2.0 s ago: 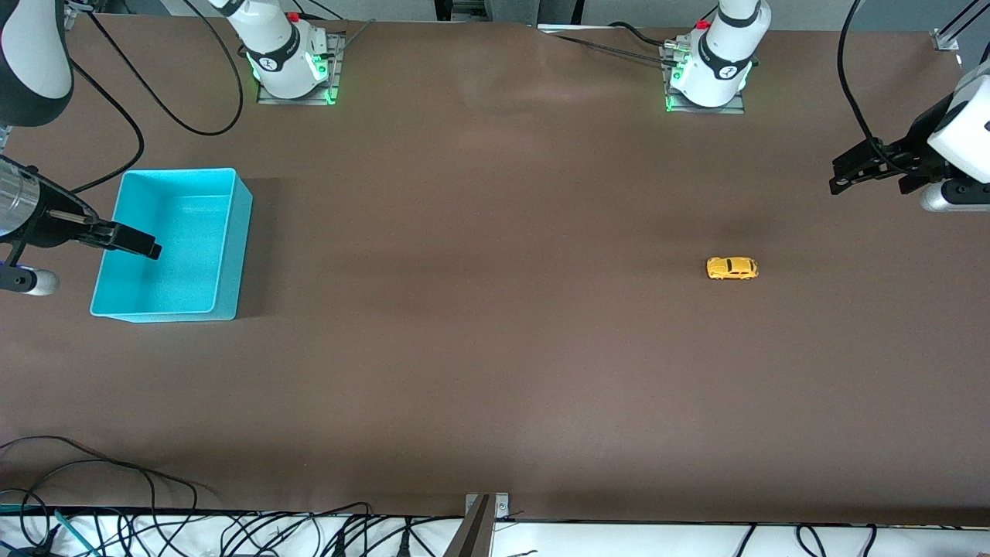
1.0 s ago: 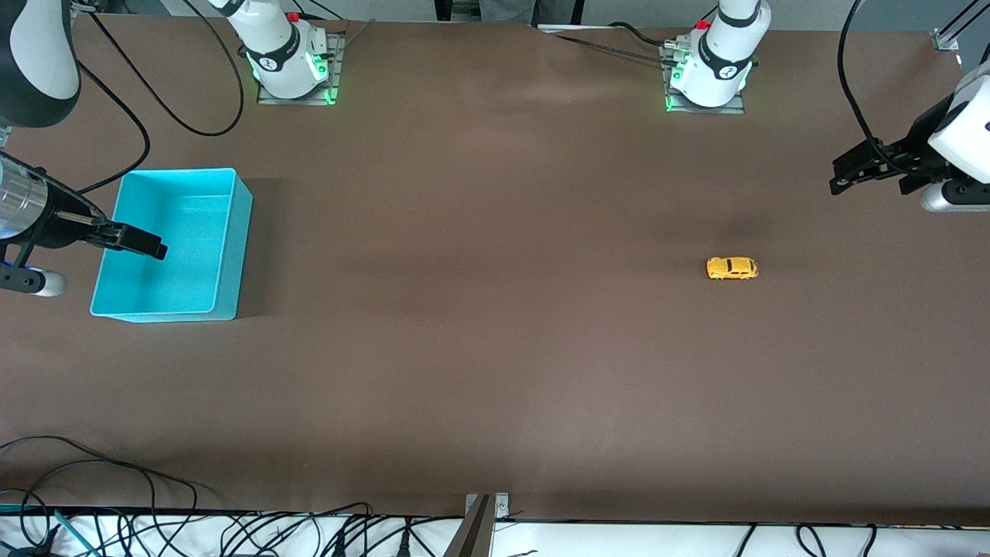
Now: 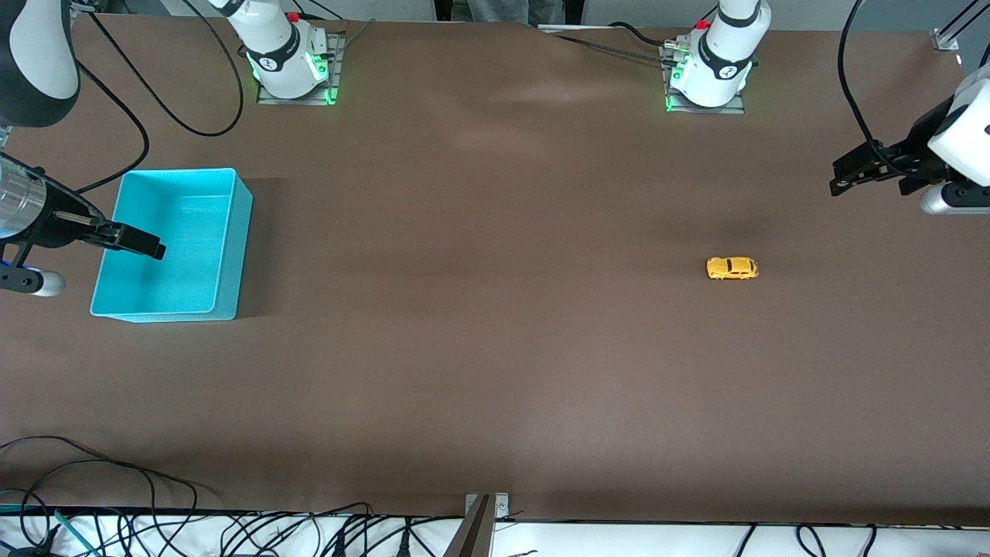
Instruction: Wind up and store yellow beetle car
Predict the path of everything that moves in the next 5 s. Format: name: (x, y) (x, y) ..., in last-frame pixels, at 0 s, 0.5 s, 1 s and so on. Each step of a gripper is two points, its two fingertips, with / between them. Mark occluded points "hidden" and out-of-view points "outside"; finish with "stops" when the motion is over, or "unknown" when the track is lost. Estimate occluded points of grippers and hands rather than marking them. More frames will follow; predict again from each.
robot's left gripper: (835, 187)/(898, 187) (818, 212)/(874, 209) (803, 233)/(856, 230) (785, 242)/(834, 240) (758, 247)/(802, 245) (745, 231)/(787, 244) (742, 231)/(770, 262) (742, 245)/(754, 282) (735, 246)/(743, 283) (731, 255)/(734, 278) (732, 258)/(734, 276)

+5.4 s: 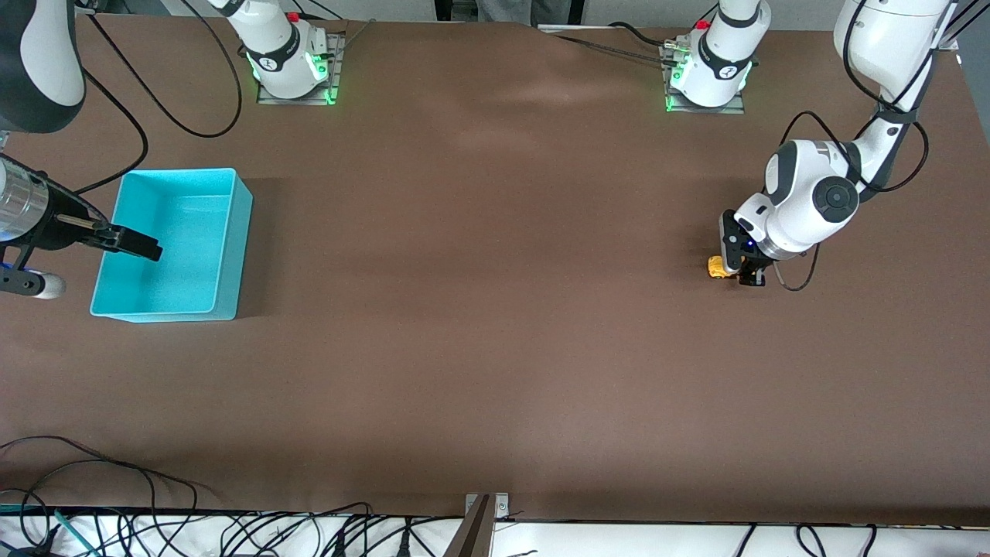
yellow beetle toy car: (733, 268) (750, 268) (776, 268) (785, 269) (786, 269) (743, 271) (636, 274) (529, 278) (407, 286) (326, 292) (301, 294)
robot's left gripper: (733, 258)/(735, 276) (748, 258)/(751, 276) (777, 259)/(779, 277) (786, 260)/(788, 278) (786, 260)/(789, 278) (784, 259)/(788, 285) (783, 257)/(790, 294) (796, 264)/(805, 302) (823, 260)/(836, 300) (850, 238)/(866, 280) (872, 209)/(893, 254)
robot's right gripper: (101, 241)/(155, 253) (101, 241)/(155, 253) (101, 241)/(155, 253) (102, 239)/(155, 255) (104, 239)/(156, 256) (102, 237)/(155, 253) (102, 236)/(154, 253) (99, 237)/(153, 251) (91, 243)/(148, 245) (120, 259)/(169, 232) (189, 284)/(214, 240)

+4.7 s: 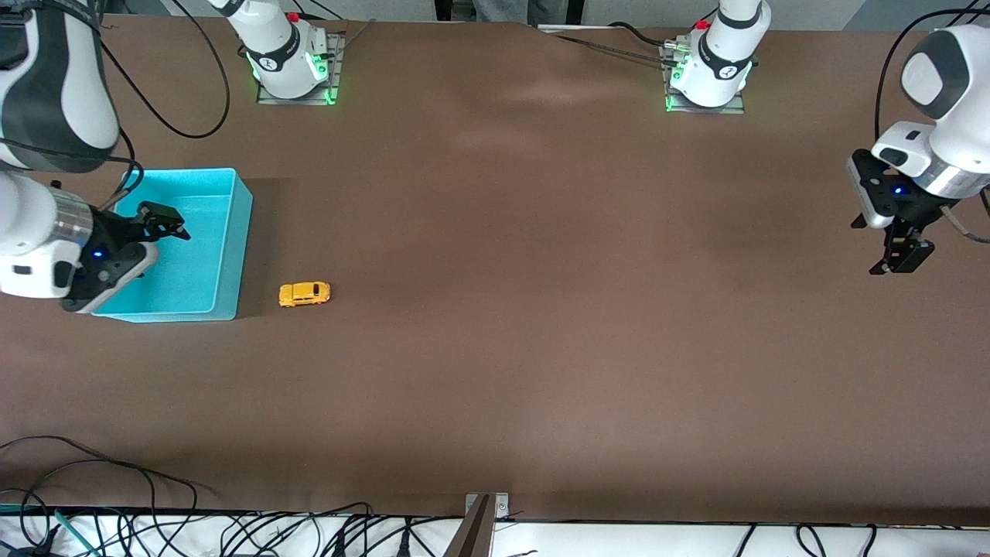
yellow beetle toy car: (305, 294) (299, 294) (295, 294) (295, 294) (295, 294) (284, 291) (255, 284) (212, 272) (172, 256) (176, 247) (183, 243)
robot's left gripper: (859, 229)/(877, 271) (880, 188)/(906, 236) (887, 140)/(932, 188) (865, 130)/(930, 159) (857, 131)/(927, 147) (858, 140)/(924, 154) (843, 144)/(908, 157) stops
robot's right gripper: (144, 270)/(185, 235) (212, 291)/(227, 246) (261, 303)/(262, 261) (283, 315)/(285, 275) (288, 314)/(289, 274) (294, 306)/(294, 282) (276, 303)/(278, 283) (191, 279)/(199, 258) (162, 260)/(171, 241) (169, 253)/(177, 235) (177, 249)/(185, 232)

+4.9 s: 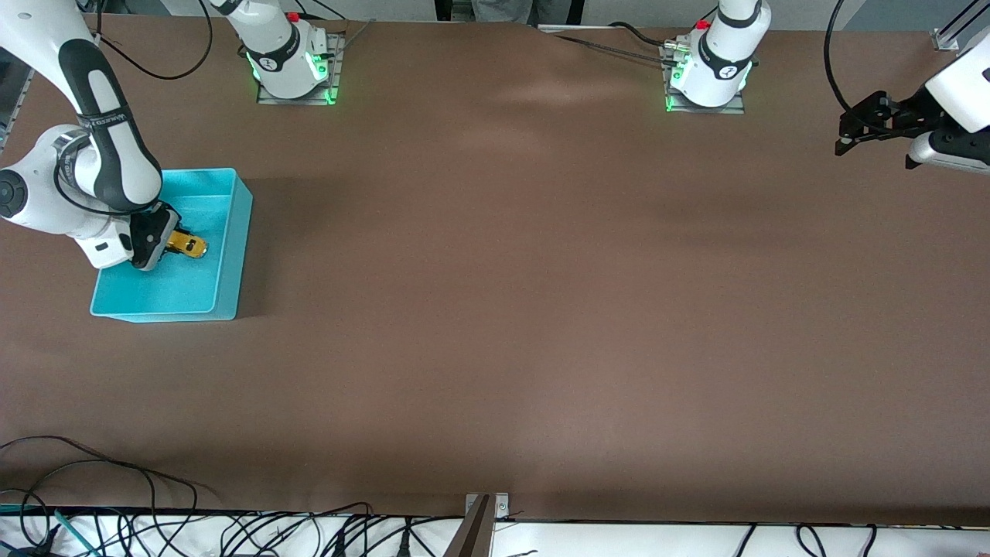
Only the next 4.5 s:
robot's right gripper: (176, 249)/(185, 232) (178, 250)/(186, 234) (178, 254)/(188, 234) (162, 273)/(178, 243) (111, 279)/(137, 244) (84, 270)/(124, 245) (64, 259)/(115, 247) (41, 249)/(100, 241) (28, 226)/(92, 222) (39, 212)/(103, 210)

